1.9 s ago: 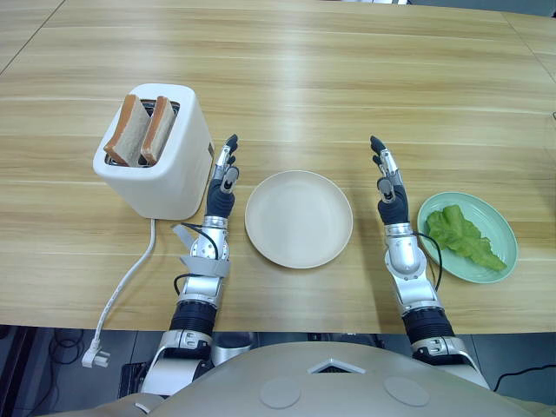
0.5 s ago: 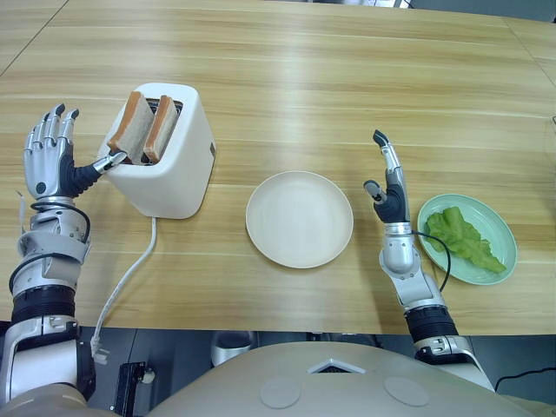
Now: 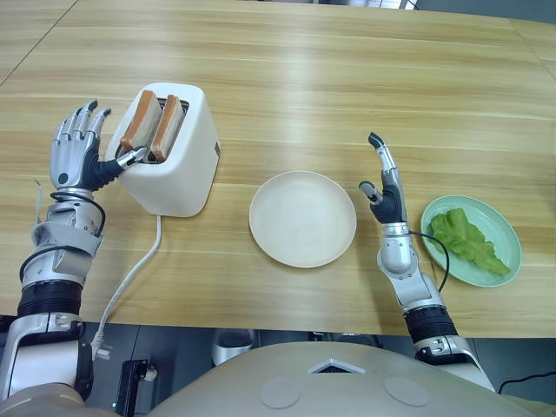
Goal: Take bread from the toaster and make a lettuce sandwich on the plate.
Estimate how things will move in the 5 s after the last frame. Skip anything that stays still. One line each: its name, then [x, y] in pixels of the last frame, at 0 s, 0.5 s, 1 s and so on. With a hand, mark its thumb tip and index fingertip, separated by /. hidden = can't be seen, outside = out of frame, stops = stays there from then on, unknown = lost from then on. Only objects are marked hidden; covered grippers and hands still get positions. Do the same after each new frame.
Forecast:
white bread slice: [147, 132] [151, 131] [202, 139] [252, 146] [301, 207] [302, 222] [300, 235] [296, 235] stops
green lettuce leaf: [467, 240] [468, 241] [468, 241] [468, 241] [468, 241] [470, 241] [473, 239] [431, 208] [361, 201] [294, 222] [294, 229]
beige plate: [304, 219] [304, 219] [304, 219] [304, 219] [304, 219] [295, 217] [296, 226] [295, 229] stops
left robot hand: [146, 149]/[109, 110] [148, 138]/[136, 121] [189, 140]/[181, 122] [231, 142]/[226, 123] [288, 193]/[289, 179] [287, 207]/[284, 195] [291, 236]/[291, 202] [268, 217]/[264, 161] [239, 200]/[226, 129] [202, 177]/[168, 113] [185, 156]/[144, 107]
right robot hand: [361, 184]/[371, 134] [358, 184]/[367, 135] [408, 185]/[427, 135] [459, 185]/[487, 135] [503, 195]/[540, 152] [479, 221]/[515, 192] [452, 243]/[474, 224] [423, 218]/[435, 195] [364, 211]/[363, 187] [295, 234]/[287, 201] [290, 255]/[286, 202]

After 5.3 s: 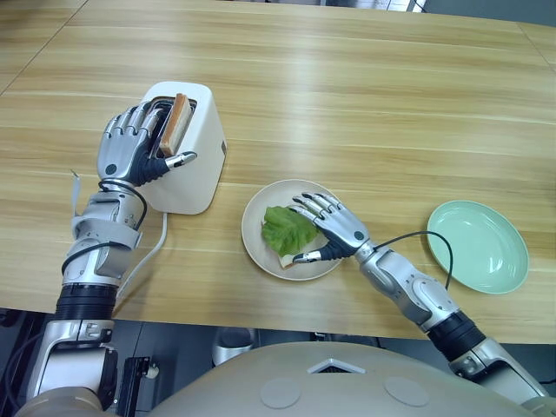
white bread slice: [295, 235] [295, 235] [295, 235] [295, 235] [295, 235] [295, 238] [296, 240] [298, 241] [304, 238] [309, 215] [313, 180]
white bread slice: [178, 132] [170, 129] [170, 124] [232, 157] [295, 190] [294, 205] [293, 219] [294, 230] [305, 227] [312, 205] [316, 171]
green lettuce leaf: [294, 229] [294, 229] [294, 229] [294, 229] [294, 229] [291, 230] [288, 231] [287, 232] [294, 229] [299, 208] [303, 174]
beige plate: [294, 230] [294, 230] [294, 230] [294, 230] [294, 230] [294, 232] [295, 235] [296, 236] [298, 233] [301, 210] [306, 174]
left robot hand: [195, 155]/[162, 110] [167, 139]/[152, 121] [166, 126]/[152, 110] [221, 153]/[208, 139] [275, 181]/[265, 168] [266, 187]/[254, 162] [257, 194]/[243, 157] [247, 211]/[235, 168] [237, 274]/[238, 246] [248, 272]/[251, 249] [273, 228]/[269, 202]
right robot hand: [294, 259]/[289, 207] [314, 254]/[314, 195] [317, 242]/[323, 180] [321, 258]/[320, 182] [325, 275]/[317, 184] [318, 288]/[306, 211] [311, 302]/[295, 237] [310, 315]/[292, 264] [338, 326]/[324, 296] [342, 297]/[332, 276] [330, 241]/[325, 223]

